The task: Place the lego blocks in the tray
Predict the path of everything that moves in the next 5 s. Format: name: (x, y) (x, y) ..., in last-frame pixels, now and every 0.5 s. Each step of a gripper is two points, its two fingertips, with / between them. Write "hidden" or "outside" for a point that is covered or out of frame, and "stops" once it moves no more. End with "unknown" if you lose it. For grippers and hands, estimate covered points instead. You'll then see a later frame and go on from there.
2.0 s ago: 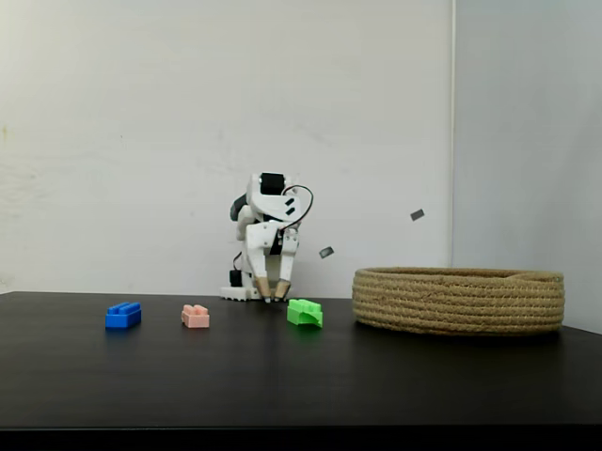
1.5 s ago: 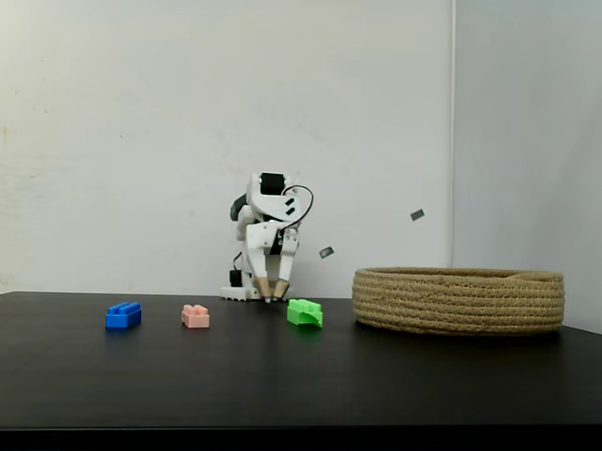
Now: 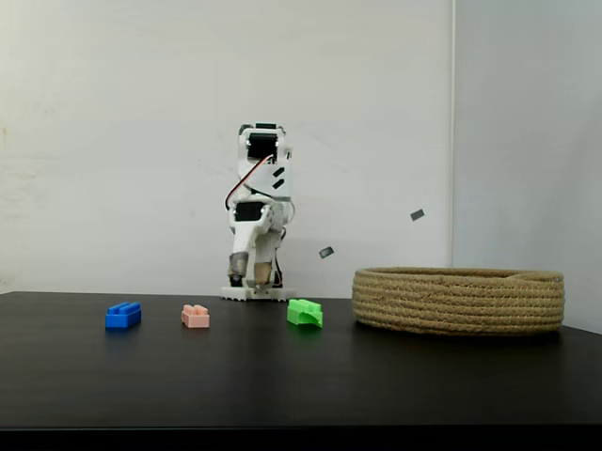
green lego block: (305, 313) (305, 313) (305, 313) (314, 313) (328, 310) (365, 293) (402, 276) (432, 262) hidden hidden hidden
gripper: (261, 293)/(239, 284) (293, 292)/(235, 286) (328, 304)/(270, 299) (336, 335)/(280, 333) (331, 343)/(319, 342) (314, 279)/(304, 278) (403, 218)/(396, 214) (443, 234)/(423, 215) (351, 263)/(310, 252) (256, 288)/(200, 283) (205, 296)/(135, 287)

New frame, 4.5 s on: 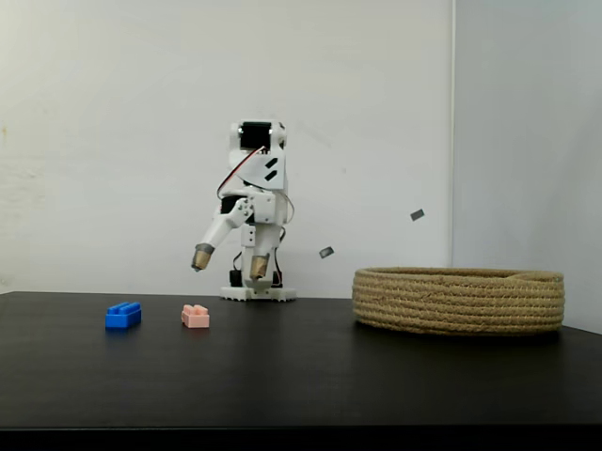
blue lego block: (123, 316) (123, 316) (122, 316) (126, 315) (179, 286) (267, 233) (372, 185) (419, 184) hidden hidden hidden
gripper: (256, 288)/(200, 283) (205, 296)/(135, 287) (153, 329)/(77, 314) (149, 340)/(129, 335) (195, 319)/(182, 319) (271, 233)/(261, 230) (377, 189)/(372, 183) (422, 201)/(412, 181) (333, 234)/(284, 214) (252, 282)/(180, 272) (235, 315)/(158, 303)

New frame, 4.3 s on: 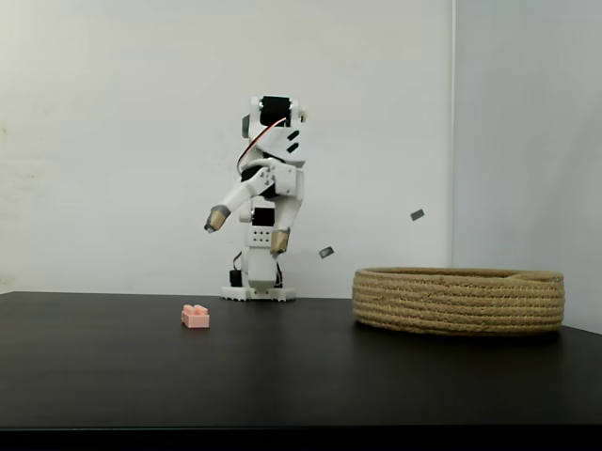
pink lego block: (195, 317) (196, 317) (197, 317) (206, 308) (242, 265) (277, 223) (395, 179) hidden hidden hidden hidden
gripper: (275, 264)/(209, 253) (242, 286)/(166, 270) (230, 333)/(158, 323) (220, 338)/(198, 334) (222, 332)/(209, 330) (286, 237)/(276, 234) (394, 187)/(390, 179) (412, 202)/(406, 164) (313, 204)/(312, 203) (268, 270)/(268, 270) (265, 276)/(265, 276)

